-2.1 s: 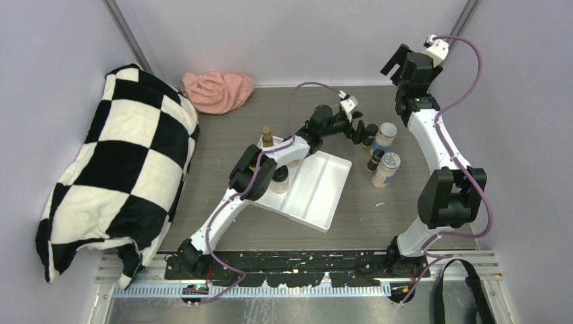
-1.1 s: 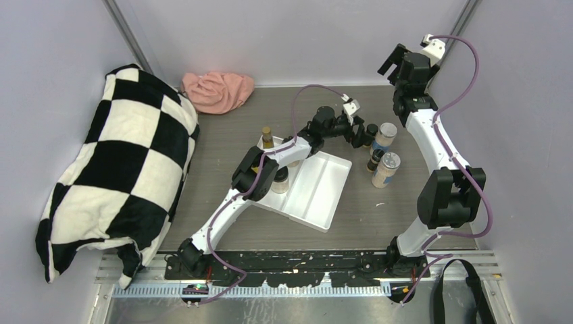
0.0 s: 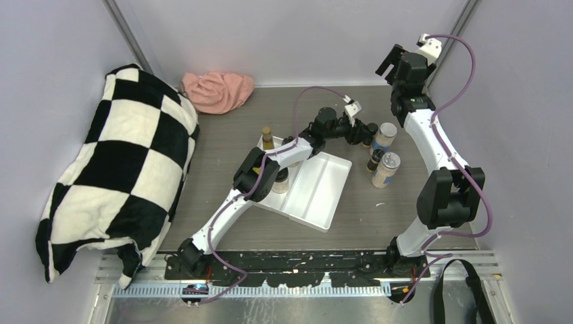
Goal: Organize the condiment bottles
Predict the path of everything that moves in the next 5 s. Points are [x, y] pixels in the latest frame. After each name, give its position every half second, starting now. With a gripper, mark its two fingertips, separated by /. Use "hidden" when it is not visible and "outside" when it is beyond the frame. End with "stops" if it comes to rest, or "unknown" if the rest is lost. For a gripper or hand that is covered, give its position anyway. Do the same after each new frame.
small black-capped spice bottle: [370, 134] [369, 135] [362, 125] [353, 118] [350, 117] [353, 120] stops
robot's left gripper: [369, 129]/[373, 135] [367, 130]/[371, 136] [359, 131]/[367, 142] [356, 131]/[364, 141] [343, 111]/[354, 119] [336, 93]/[349, 102] [332, 92]/[345, 101] [330, 84]/[343, 94] [325, 92]/[339, 102] [326, 95]/[338, 106] [321, 98]/[332, 108]
robot's right gripper: [386, 63]/[408, 74] [384, 63]/[406, 74] [383, 66]/[406, 77] [383, 70]/[406, 80] [371, 60]/[393, 69] [360, 75]/[380, 83] [351, 97]/[370, 104] [352, 108]/[369, 115] [347, 114]/[363, 121] [351, 113]/[364, 120] [353, 112]/[365, 120]

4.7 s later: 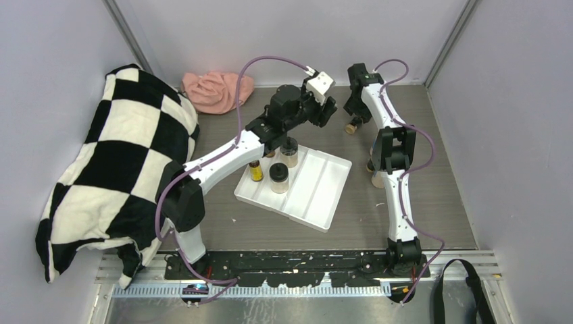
small black-capped spice bottle: [355, 123] [355, 122] [354, 122] [354, 121] [354, 121] [353, 121] [352, 119] [347, 117] [339, 120] hidden hidden
robot's left gripper: [324, 97]/[336, 107] [319, 100]/[329, 110] [317, 100]/[326, 109] [315, 101]/[324, 109] [314, 101]/[323, 109] [314, 103]/[322, 110] [315, 103]/[321, 108] [300, 90]/[317, 101] [265, 70]/[297, 80] [242, 77]/[274, 81] [238, 88]/[270, 91]
robot's right gripper: [351, 115]/[364, 122] [353, 109]/[366, 117] [354, 108]/[366, 116] [356, 111]/[365, 117] [356, 111]/[364, 116] [354, 115]/[363, 120] [353, 113]/[362, 118] [346, 109]/[356, 113] [340, 104]/[351, 105] [324, 116]/[336, 116] [314, 127]/[326, 126]

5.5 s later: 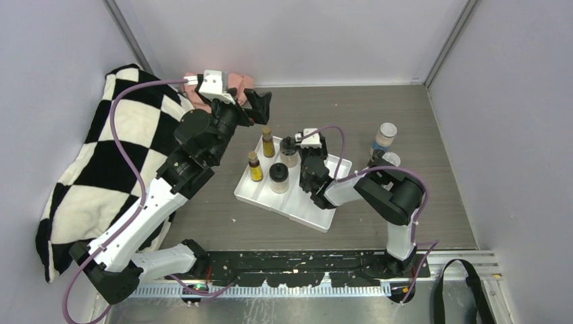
robot's left gripper: [237, 89]/[269, 91] [236, 89]/[268, 91] [236, 89]/[268, 92] [238, 93]/[269, 96] [238, 92]/[270, 95] [239, 94]/[270, 97] [240, 95]/[271, 98] [240, 96]/[270, 99] [239, 98]/[270, 101] [238, 101]/[268, 104] [237, 104]/[267, 107]
robot's right gripper: [308, 133]/[320, 133] [309, 137]/[321, 137] [309, 139]/[321, 139] [309, 142]/[321, 142] [310, 144]/[321, 144] [310, 145]/[321, 146] [308, 147]/[320, 147] [307, 149]/[318, 150] [307, 151]/[318, 153] stops

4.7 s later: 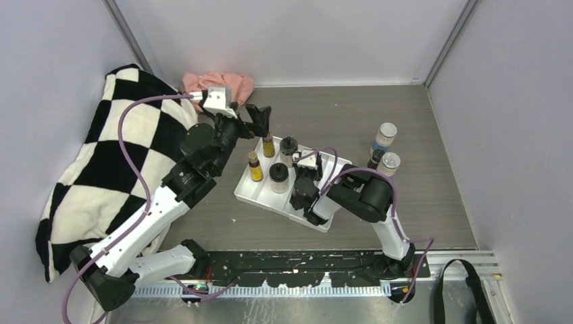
robot's left gripper: [238, 102]/[268, 106] [236, 104]/[266, 107] [235, 106]/[265, 109] [232, 108]/[262, 111] [232, 108]/[262, 111] [233, 109]/[263, 111] [236, 109]/[266, 112] [238, 112]/[267, 115] [239, 114]/[268, 116] stops
robot's right gripper: [307, 153]/[318, 154] [306, 154]/[318, 156] [303, 158]/[315, 159] [302, 165]/[317, 167] [302, 166]/[318, 168] [304, 164]/[321, 166] [305, 156]/[323, 159] [310, 147]/[329, 151] [324, 156]/[324, 156] [322, 164]/[322, 164] [316, 169]/[316, 169]

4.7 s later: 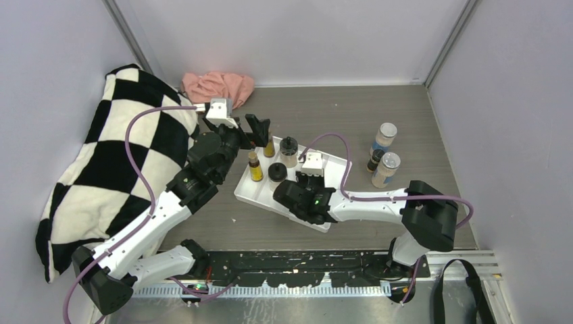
robot's left gripper: [239, 118]/[267, 119] [239, 118]/[267, 119] [241, 120]/[269, 120] [242, 120]/[270, 121] [242, 120]/[270, 121] [244, 121]/[272, 122] [245, 121]/[272, 121] [253, 112]/[281, 115] [298, 123]/[320, 134] [317, 121]/[336, 136] [317, 121]/[336, 136]
robot's right gripper: [318, 168]/[318, 168] [314, 171]/[314, 171] [309, 175]/[309, 175] [305, 177]/[305, 177] [305, 174]/[305, 174] [312, 170]/[312, 170] [309, 168]/[312, 168] [315, 142]/[336, 145] [377, 132]/[399, 144] [394, 135]/[415, 150] [381, 124]/[402, 138]

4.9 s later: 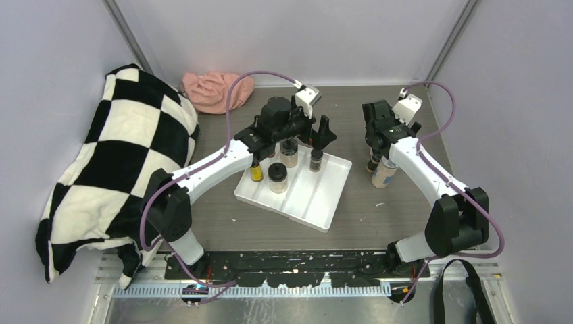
white jar with blue label: hidden hidden [380, 140] [379, 139] [377, 127] [361, 129] [347, 149] [341, 161] [338, 166] stops
robot's left gripper: [317, 121]/[336, 136] [317, 120]/[336, 136] [316, 120]/[335, 135] [316, 118]/[335, 134] [311, 116]/[331, 131] [275, 99]/[303, 108] [257, 98]/[287, 103] [253, 97]/[283, 102] stops
robot's right gripper: [383, 126]/[404, 140] [378, 125]/[399, 138] [380, 127]/[394, 135] [379, 125]/[394, 134] [380, 111]/[396, 120] [363, 112]/[381, 118] [343, 133]/[362, 136] [337, 152]/[355, 153] [335, 152]/[353, 154] [332, 155]/[350, 156] [329, 155]/[347, 155]

